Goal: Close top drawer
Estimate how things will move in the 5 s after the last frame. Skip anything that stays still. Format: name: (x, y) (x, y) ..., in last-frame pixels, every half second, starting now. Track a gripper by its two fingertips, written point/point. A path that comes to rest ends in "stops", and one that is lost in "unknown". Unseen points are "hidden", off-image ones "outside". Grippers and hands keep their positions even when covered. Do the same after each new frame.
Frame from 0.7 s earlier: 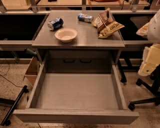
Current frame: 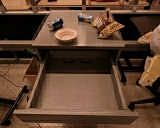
grey top drawer: (78, 89) (78, 89) (78, 89) (78, 89) (78, 89) (78, 89) (78, 89) (78, 89) (78, 89) (78, 86) (78, 80)
robot gripper: (138, 40)/(141, 83) (134, 64)/(135, 107) (130, 86)/(129, 116) (127, 107)/(126, 117) (123, 117)/(123, 120) (116, 119)/(116, 122) (113, 120)/(113, 123) (112, 121)/(112, 124) (112, 122)/(112, 125) (108, 116)/(108, 119) (102, 107)/(102, 110)

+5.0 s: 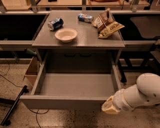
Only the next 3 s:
grey top drawer: (78, 80) (78, 76) (78, 73) stops
robot gripper: (102, 107)/(102, 110) (98, 98)/(97, 107) (98, 93)/(96, 107) (97, 87)/(93, 102) (94, 79)/(90, 93) (96, 76)/(93, 90) (106, 74)/(103, 89)

